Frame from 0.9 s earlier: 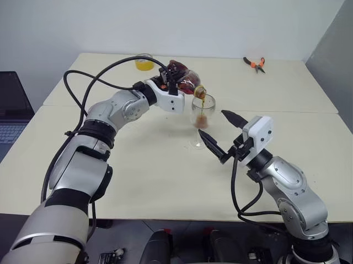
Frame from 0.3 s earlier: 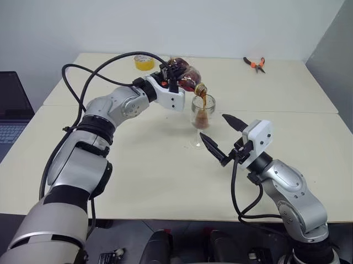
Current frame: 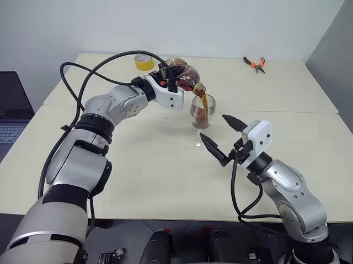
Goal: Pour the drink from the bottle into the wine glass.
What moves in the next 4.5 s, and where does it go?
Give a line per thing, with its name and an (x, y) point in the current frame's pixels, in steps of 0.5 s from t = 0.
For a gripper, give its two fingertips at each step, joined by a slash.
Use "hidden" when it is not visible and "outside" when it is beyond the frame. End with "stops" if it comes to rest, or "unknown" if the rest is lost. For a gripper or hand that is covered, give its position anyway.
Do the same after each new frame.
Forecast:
clear plastic drink bottle with red label: (183, 74) (183, 72) (183, 71) (184, 74) (169, 80) (148, 94) (136, 104) (130, 110) stops
left gripper: (185, 67)/(174, 82) (185, 65)/(174, 81) (184, 64)/(174, 80) (185, 66)/(176, 83) (165, 74)/(170, 86) (137, 93)/(155, 98) (125, 103)/(144, 107) (116, 112)/(139, 114) (117, 127)/(142, 129) (120, 134)/(146, 137)
right gripper: (200, 133)/(222, 115) (200, 133)/(222, 116) (199, 134)/(221, 117) (197, 137)/(218, 118) (191, 140)/(213, 120) (184, 144)/(205, 121) (181, 146)/(199, 122) (183, 147)/(201, 124) (206, 145)/(227, 133) (218, 147)/(241, 142)

